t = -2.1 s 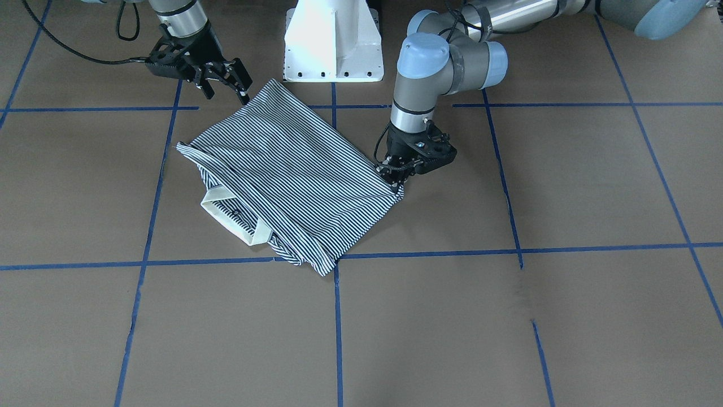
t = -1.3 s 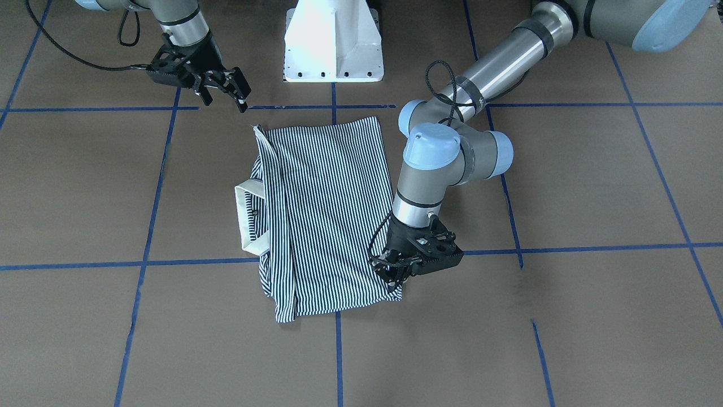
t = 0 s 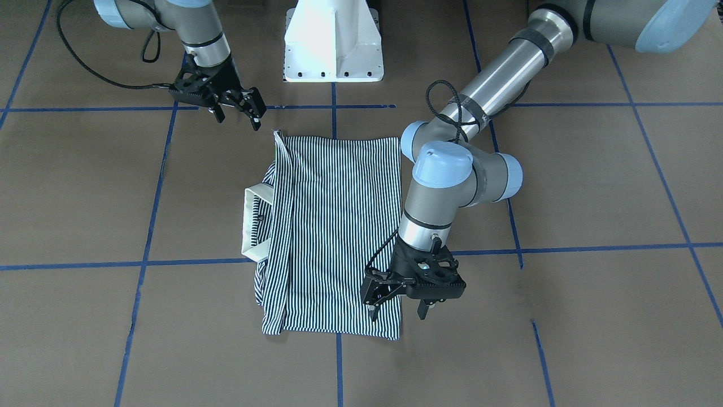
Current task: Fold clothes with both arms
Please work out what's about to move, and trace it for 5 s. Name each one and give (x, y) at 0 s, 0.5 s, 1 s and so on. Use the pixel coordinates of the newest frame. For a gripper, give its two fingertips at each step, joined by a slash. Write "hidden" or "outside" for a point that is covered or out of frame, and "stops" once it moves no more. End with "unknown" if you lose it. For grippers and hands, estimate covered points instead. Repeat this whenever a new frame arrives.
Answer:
robot's left gripper: (418, 318)/(374, 319) (428, 280)/(384, 275) (434, 267)/(390, 259) stops
robot's right gripper: (258, 128)/(224, 121) (281, 143)/(245, 135) (290, 145)/(254, 139) (287, 147)/(251, 141) (280, 149)/(243, 144) (266, 149)/(228, 143) (282, 146)/(243, 144) (294, 154)/(261, 156) (294, 160)/(272, 163) (289, 162)/(275, 164) (285, 162)/(279, 162)

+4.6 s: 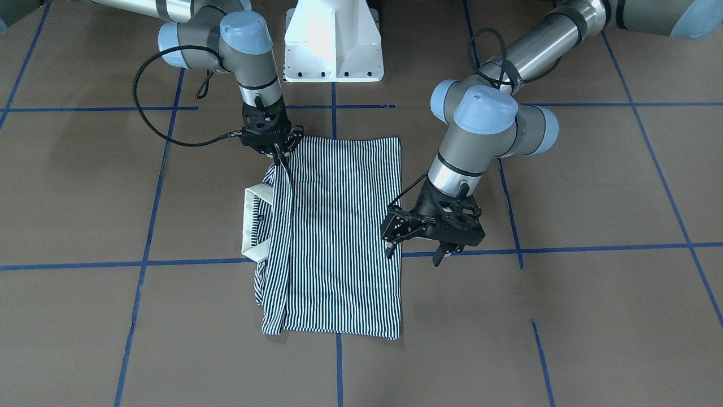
robot's right gripper: (286, 163)/(278, 163) (286, 161)/(279, 162) (288, 159)/(278, 160) (286, 158)/(279, 159) (278, 160)/(277, 160) (263, 157)/(263, 157) (256, 159)/(254, 159) (263, 169)/(234, 170) (274, 197)/(233, 196) (276, 204)/(236, 203) (275, 203)/(235, 202)

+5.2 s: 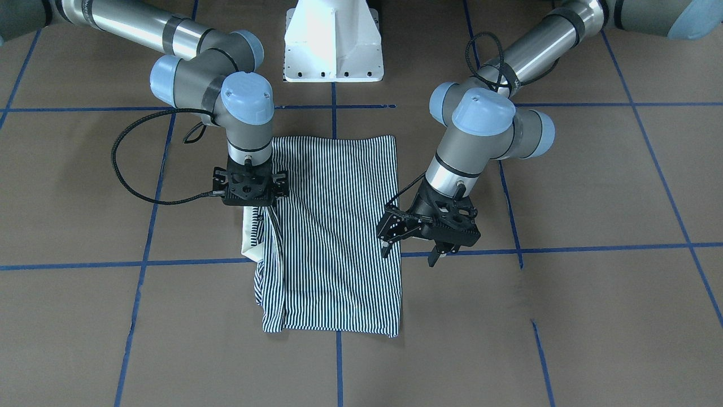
robot's left gripper: (428, 265)/(385, 256) (427, 265)/(384, 257) (426, 265)/(383, 256) (423, 263)/(380, 253) (426, 258)/(383, 246) (428, 256)/(384, 244) (426, 253)/(382, 240) (422, 250)/(379, 238) (422, 248)/(378, 236) (419, 239)/(377, 230) (419, 189)/(386, 190)
robot's right gripper: (272, 204)/(232, 203) (236, 214)/(194, 213) (230, 225)/(185, 226) (258, 261)/(214, 262) (278, 267)/(233, 269) (285, 262)/(242, 265) (279, 263)/(236, 265) (251, 274)/(206, 277) (227, 287)/(179, 292) (244, 269)/(196, 273) (246, 199)/(202, 200)

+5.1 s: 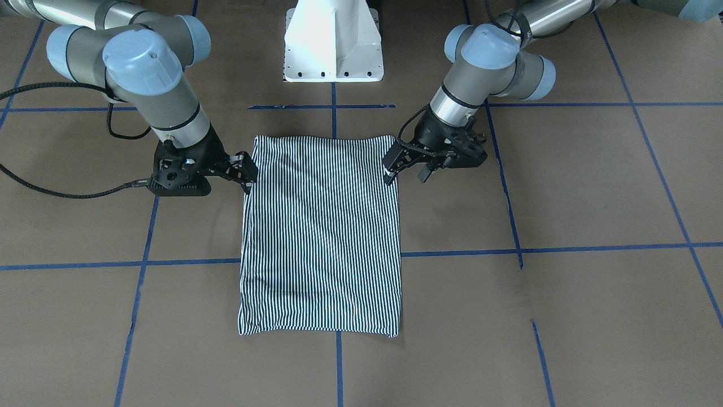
robot's left gripper: (418, 182)/(386, 184) (397, 139)/(366, 147) (402, 137)/(371, 148) (404, 139)/(373, 151) (404, 140)/(375, 152) (401, 141)/(374, 151) (391, 143)/(379, 148) (385, 145)/(384, 146) (384, 139)/(383, 140) stops
robot's right gripper: (248, 193)/(203, 193) (256, 166)/(214, 165) (258, 164)/(216, 163) (258, 164)/(216, 163) (258, 164)/(216, 164) (258, 164)/(216, 163) (257, 164)/(216, 163) (255, 165)/(214, 164) (271, 156)/(233, 148) (298, 148)/(271, 131) (298, 159)/(277, 136)

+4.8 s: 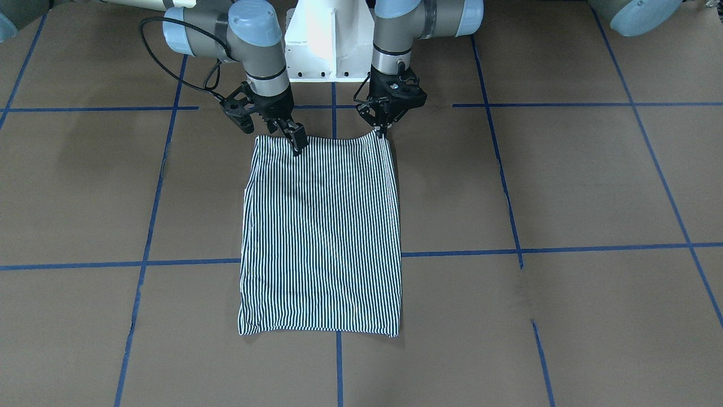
striped shirt with white collar: (322, 235) (322, 235) (322, 235) (322, 235) (322, 235) (322, 235) (322, 235) (321, 232) (320, 230) (320, 225) (320, 193)
robot's left gripper: (381, 137)/(380, 138) (380, 138)/(379, 138) (380, 137)/(379, 137) (380, 137)/(379, 138) (380, 137)/(378, 137) (379, 137)/(378, 137) (380, 137)/(378, 137) (379, 137)/(378, 137) (379, 137)/(378, 137) (377, 133)/(376, 133) (373, 92)/(372, 92)
robot's right gripper: (298, 154)/(275, 133) (298, 159)/(277, 136) (296, 156)/(275, 132) (300, 156)/(279, 132) (301, 159)/(279, 135) (300, 160)/(279, 136) (299, 159)/(280, 138) (296, 155)/(285, 143) (293, 149)/(292, 148) (295, 143)/(293, 141) (295, 107)/(293, 106)

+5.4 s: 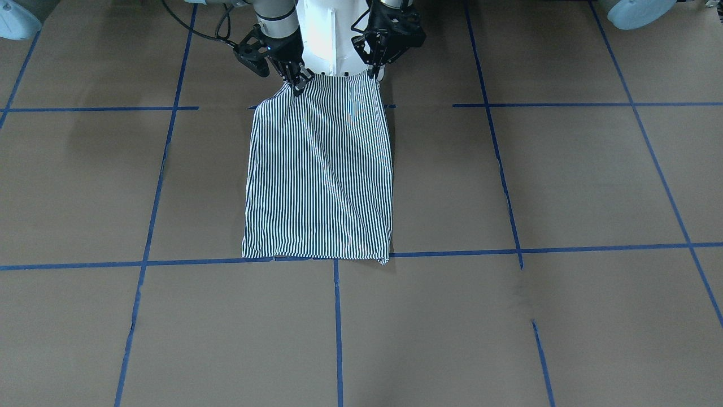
striped shirt with white collar: (320, 171) (318, 185) (315, 199) (314, 209) stops
robot's left gripper: (372, 79)/(371, 79) (365, 103)/(363, 103) (387, 219)/(375, 221) (451, 273)/(410, 278) (450, 253)/(408, 254) (457, 250)/(416, 250) (462, 253)/(421, 253) (461, 253)/(419, 253) (458, 252)/(417, 252) (478, 256)/(435, 254) (636, 275)/(585, 267)
robot's right gripper: (298, 94)/(297, 93) (292, 117)/(290, 116) (274, 196)/(271, 194) (269, 277)/(240, 257) (248, 280)/(212, 257) (286, 227)/(247, 209) (292, 210)/(254, 198) (273, 214)/(232, 205) (229, 236)/(185, 230) (158, 254)/(105, 253) (14, 220)/outside

